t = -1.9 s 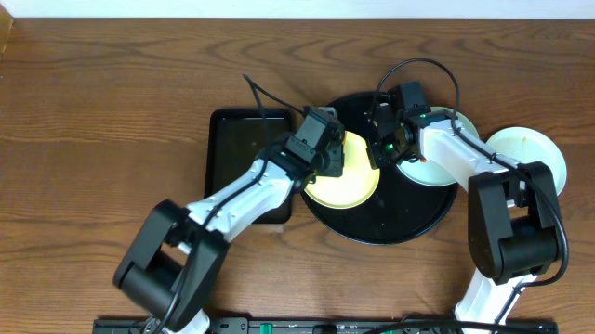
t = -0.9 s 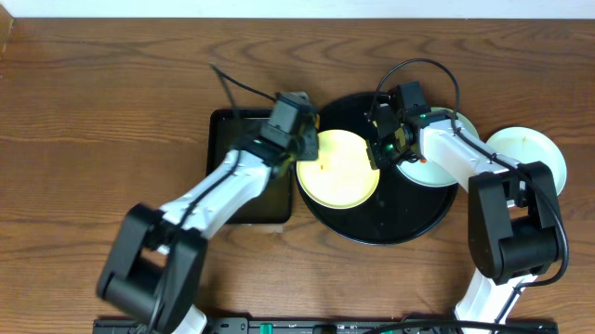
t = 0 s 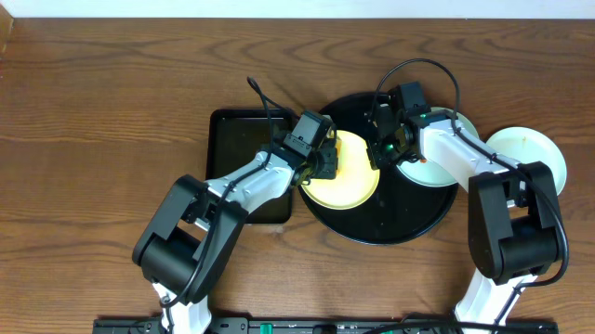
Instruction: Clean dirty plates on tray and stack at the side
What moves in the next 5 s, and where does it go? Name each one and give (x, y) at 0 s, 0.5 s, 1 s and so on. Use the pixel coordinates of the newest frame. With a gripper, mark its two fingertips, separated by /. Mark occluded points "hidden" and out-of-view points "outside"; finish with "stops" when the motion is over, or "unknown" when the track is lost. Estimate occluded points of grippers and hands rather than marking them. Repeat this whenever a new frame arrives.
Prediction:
yellow plate: (339, 170) (338, 171) (338, 172) (342, 176) (355, 173) (367, 155) (376, 135) (378, 120) (383, 114) (450, 117) (508, 135)
green and orange sponge: (328, 159) (315, 152) (280, 138) (261, 146) stops
robot's left gripper: (327, 162)/(329, 162) (316, 162)/(318, 162) (274, 138)/(276, 138) (260, 151)/(262, 150) stops
robot's right gripper: (371, 159)/(371, 159) (371, 159)/(371, 159) (371, 162)/(371, 162) (372, 164)/(372, 164) (392, 154)/(392, 154) (410, 132)/(410, 132) (416, 108)/(416, 108) (404, 96)/(404, 96) (405, 94)/(405, 94) (494, 109)/(494, 109) (582, 156)/(582, 156)

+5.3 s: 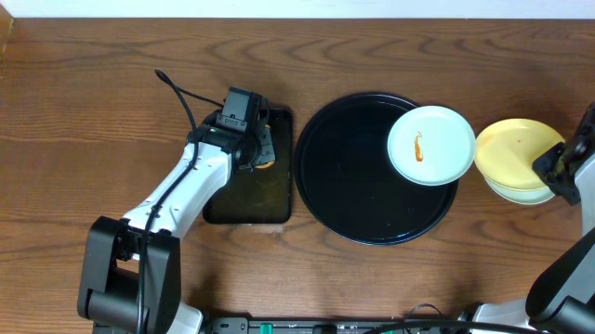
pale green plate: (431, 146) (429, 146) (429, 146) (414, 146) (402, 146) (403, 147) (403, 147) (403, 148) (392, 157) (370, 166) (353, 172)
green and orange sponge: (260, 147) (260, 147) (260, 147) (260, 147) (260, 147) (260, 147) (260, 147) (260, 147) (260, 147) (295, 149) (330, 156)
robot's left gripper: (259, 150)/(261, 150) (259, 150)/(261, 150) (259, 150)/(261, 150) (259, 150)/(261, 150) (259, 151)/(261, 150) (259, 151)/(261, 150) (259, 150)/(261, 150) (259, 151)/(261, 150) (259, 150)/(261, 150) (275, 147)/(277, 147) (346, 157)/(348, 157)
robot's right gripper: (558, 182)/(558, 182) (517, 141)/(529, 151) (466, 136)/(479, 142) (444, 149)/(446, 150) (424, 158)/(428, 159) (424, 166)/(431, 167) (431, 159)/(442, 162) (427, 171)/(439, 176) (425, 174)/(425, 174) (404, 175)/(404, 175) (388, 178)/(388, 178)

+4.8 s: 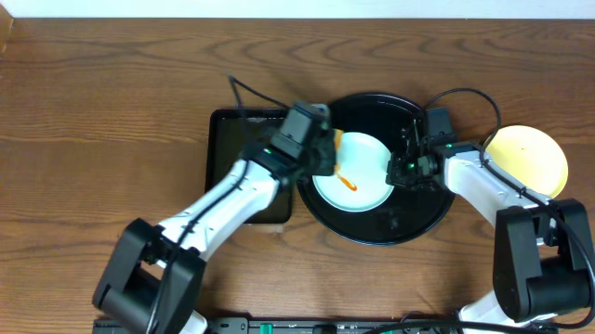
pale green plate: (353, 172) (351, 173) (349, 173) (349, 173) (349, 176) (350, 176) (353, 178) (374, 174) (391, 181) (413, 188) (430, 174)
green and orange sponge: (327, 151) (337, 166) (346, 180) (326, 155) (306, 126) (277, 138) stops
robot's left gripper: (327, 154)/(329, 154) (362, 181)/(364, 181) (342, 184)/(344, 184) (323, 157)/(325, 157) (304, 126)/(306, 126) (275, 142)/(277, 141) stops
robot's right gripper: (391, 177)/(391, 177) (388, 178)/(388, 178) (387, 179)/(387, 179) (387, 180)/(387, 180) (388, 180)/(388, 180) (389, 179)/(389, 179) (390, 179)/(390, 179) (417, 147)/(417, 147) (425, 157)/(425, 157) (441, 168)/(441, 168) (463, 152)/(463, 152)

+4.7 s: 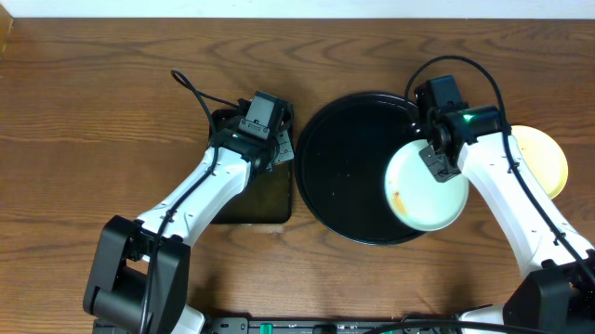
pale green plate: (427, 185) (431, 167) (414, 146) (390, 157) (363, 173) (363, 182) (363, 187) (365, 184) (370, 177) (370, 177) (363, 171)
green and orange sponge: (275, 142) (275, 142) (275, 142) (280, 140) (298, 145) (321, 165) (332, 178) (325, 174) (318, 154) (349, 180) (332, 167)
robot's left gripper: (274, 146)/(276, 146) (274, 146)/(276, 146) (274, 146)/(276, 146) (274, 146)/(276, 146) (316, 147)/(318, 147) (338, 174)/(340, 174) (327, 188)/(329, 188) (319, 175)/(321, 175) (320, 159)/(322, 159) (346, 182)/(348, 182) (327, 168)/(329, 168)
robot's right gripper: (460, 158)/(460, 158) (456, 137)/(456, 137) (437, 117)/(437, 117) (421, 133)/(421, 133) (394, 165)/(394, 165) (396, 170)/(396, 170) (402, 167)/(402, 167) (407, 166)/(407, 166) stops

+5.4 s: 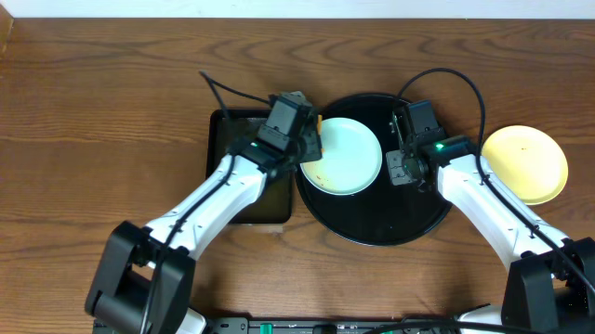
pale green plate: (341, 156) (340, 156) (342, 162) (359, 164) (391, 137) (425, 128) (462, 147) (498, 165) (503, 168) stops
green and orange sponge: (310, 136) (269, 140) (259, 145) stops
robot's left gripper: (309, 141)/(311, 140) (264, 144)/(266, 144) (255, 151)/(257, 150) stops
robot's right gripper: (404, 165)/(413, 163) (375, 168)/(392, 166) (373, 171)/(373, 171) (407, 143)/(407, 143) (434, 111)/(434, 111) (418, 95)/(418, 95) (446, 108)/(446, 108) (544, 134)/(544, 134) (497, 153)/(497, 153) (444, 179)/(444, 179) (477, 165)/(477, 165)

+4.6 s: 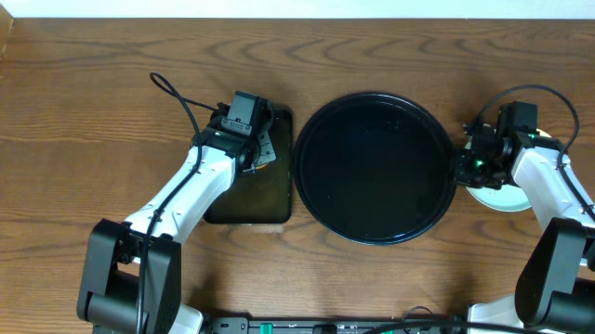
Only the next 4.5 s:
pale green plate: (508, 172) (505, 170) (509, 168) (518, 165) (525, 163) stops
green and orange sponge: (258, 146) (258, 146) (257, 146) (257, 146) (256, 148) (251, 155) stops
robot's left gripper: (253, 151)/(255, 151) (253, 151)/(255, 151) (253, 151)/(255, 151) (253, 152)/(255, 151) (251, 151)/(253, 150) (228, 151)/(252, 144) (208, 157)/(243, 147) (189, 187)/(229, 174) stops
robot's right gripper: (450, 175)/(450, 175) (481, 165)/(481, 165) (523, 165)/(523, 165) (539, 178)/(539, 178) (563, 174)/(567, 177) (517, 155)/(532, 166) (466, 151)/(512, 162) (471, 175)/(523, 186) (467, 189)/(518, 201) (466, 190)/(518, 201)

